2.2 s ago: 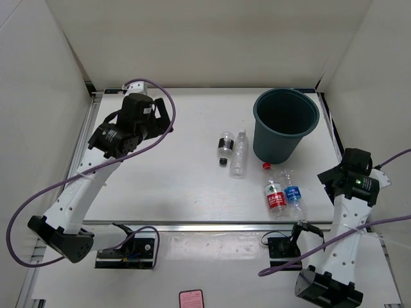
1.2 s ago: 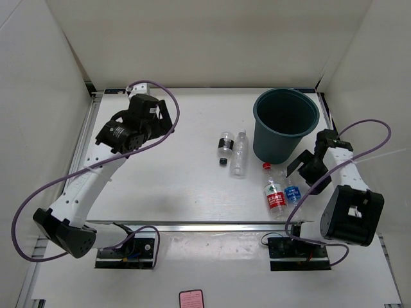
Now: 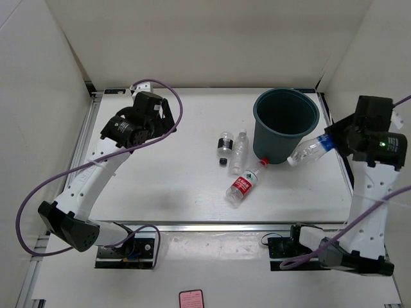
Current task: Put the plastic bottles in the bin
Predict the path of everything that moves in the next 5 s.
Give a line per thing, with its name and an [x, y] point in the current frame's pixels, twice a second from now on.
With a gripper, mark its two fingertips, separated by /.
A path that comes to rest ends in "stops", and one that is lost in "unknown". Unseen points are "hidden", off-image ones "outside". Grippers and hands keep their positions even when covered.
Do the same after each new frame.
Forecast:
blue-label plastic bottle: [318, 146] [310, 110] [277, 123] [286, 122] [288, 121] stops
red-label plastic bottle: [245, 183] [242, 181] [242, 181] [243, 181] [242, 180] [240, 178] [240, 180] [246, 184] [265, 176] [287, 132] [287, 92]
dark teal bin: [284, 125] [284, 125] [284, 125] [284, 125] [282, 123] [277, 120] stops
robot's left gripper: [146, 131]/[171, 125] [148, 131]/[172, 124] [147, 133]/[171, 126] [145, 139]/[169, 132] [141, 145]/[165, 139] [144, 147]/[169, 142] [144, 151]/[168, 146] [142, 155]/[166, 150] [141, 158]/[165, 152] [144, 154]/[167, 147] [160, 128]/[184, 124]
robot's right gripper: [328, 132]/[335, 144] [320, 81]/[330, 90] [306, 93]/[327, 111] [276, 164]/[291, 184] [255, 181]/[271, 198] [247, 176]/[264, 190] [239, 169]/[252, 187] [239, 177]/[251, 196] [256, 190]/[261, 201] [291, 136]/[296, 149] [277, 86]/[296, 99]

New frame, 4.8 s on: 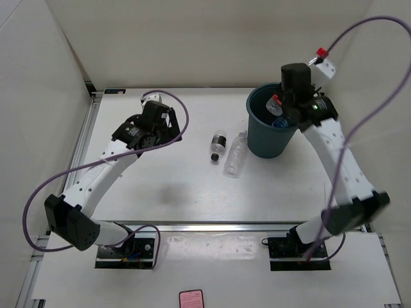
red-label plastic bottle: [295, 83] [277, 104] [271, 108] [270, 108] [270, 108] [270, 108] [271, 109] [272, 112] [274, 114] stops
small black-label plastic bottle: [218, 146] [218, 146] [218, 146] [218, 146] [215, 129] [246, 65] [267, 101] [268, 117] [270, 121] stops
robot's left gripper: [154, 140]/[177, 135] [185, 115]/[207, 115] [203, 122]/[221, 123] [211, 135]/[228, 136] [209, 129]/[217, 128] [245, 61]/[254, 61] [260, 92]/[274, 92] [225, 100]/[242, 102] [220, 139]/[237, 141] [225, 145]/[241, 145] [230, 153]/[243, 151]
robot's right gripper: [283, 87]/[294, 96] [279, 84]/[300, 100] [295, 91]/[315, 109] [301, 95]/[320, 113] [303, 101]/[322, 119] [307, 104]/[327, 123] [319, 109]/[337, 130] [314, 110]/[333, 131] [311, 112]/[329, 132] [315, 115]/[335, 135] [316, 117]/[335, 136]

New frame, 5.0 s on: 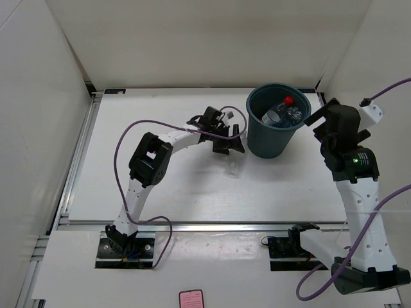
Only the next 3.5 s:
blue-label plastic bottle: [290, 119] [290, 119] [290, 119] [290, 119] [288, 117] [280, 112] hidden hidden
red-label plastic bottle: [274, 115] [274, 115] [274, 115] [274, 115] [274, 115] [267, 116] [270, 126] [270, 126]
clear unlabelled plastic bottle: [236, 154] [234, 150] [232, 137] [241, 81] [259, 71] [267, 103] [261, 114] [261, 114]
dark teal bin: [277, 120] [277, 120] [277, 120] [277, 120] [275, 120] [266, 121] stops
robot's left gripper: [230, 153]/[244, 151] [229, 153]/[239, 150] [226, 139]/[236, 137] [222, 111]/[233, 109] [263, 71]/[273, 73] [258, 103]/[272, 105] [219, 54]/[236, 56] [135, 111]/[159, 106]
robot's right gripper: [315, 117]/[335, 136] [315, 116]/[335, 136] [315, 117]/[335, 137] [318, 122]/[337, 142] [316, 121]/[336, 141] [322, 117]/[342, 138] [302, 121]/[328, 132] [289, 120]/[314, 127]

